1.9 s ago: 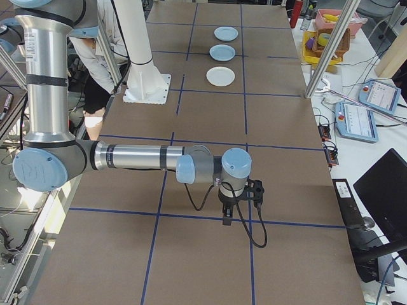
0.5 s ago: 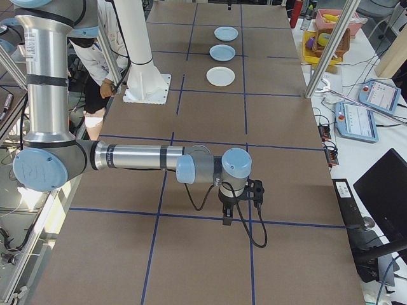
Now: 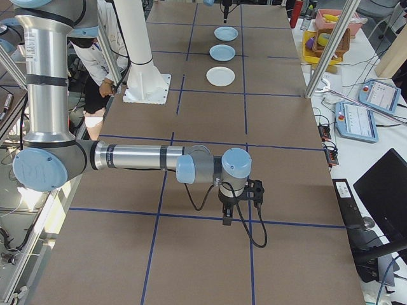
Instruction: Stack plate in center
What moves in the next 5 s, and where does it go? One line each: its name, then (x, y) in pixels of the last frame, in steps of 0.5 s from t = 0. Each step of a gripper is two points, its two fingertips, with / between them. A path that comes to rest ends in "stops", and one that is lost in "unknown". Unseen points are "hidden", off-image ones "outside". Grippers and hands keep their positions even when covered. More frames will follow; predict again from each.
light blue plate: (226, 34) (226, 34) (226, 34) (226, 33) (227, 32) (228, 31) (228, 32) (227, 38) (226, 44) (225, 48) (224, 51)
left gripper: (225, 24)/(225, 20) (226, 25)/(226, 23) (226, 27)/(226, 25) (227, 28)/(227, 27) (227, 27)/(227, 25) (228, 25)/(228, 24) (228, 26)/(228, 25) (226, 32)/(226, 30) (224, 37)/(224, 36) (224, 42)/(223, 40) (225, 42)/(223, 40)

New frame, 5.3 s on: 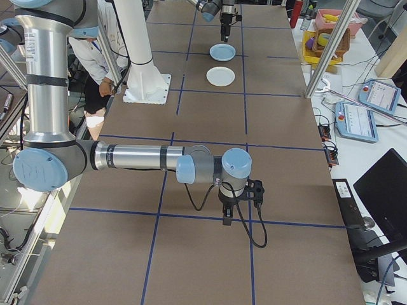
white plate: (221, 76) (221, 76) (221, 77) (221, 77) (222, 76) (228, 67) (228, 57) (224, 49) stops
left gripper: (226, 43)/(223, 41) (230, 57)/(225, 55) (228, 62)/(225, 61) (227, 67)/(224, 65) (225, 68)/(224, 67) (226, 61)/(224, 59) (224, 51)/(223, 50) (222, 42)/(220, 41) (221, 41)/(219, 40) (220, 40)/(218, 38) (222, 34)/(219, 33)

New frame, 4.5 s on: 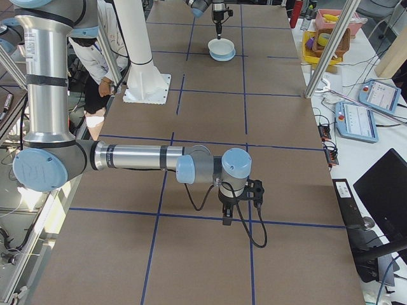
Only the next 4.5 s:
left gripper: (219, 40)/(218, 39) (222, 35)/(219, 33) (224, 27)/(222, 26) (226, 20)/(226, 18) outside outside outside outside outside outside

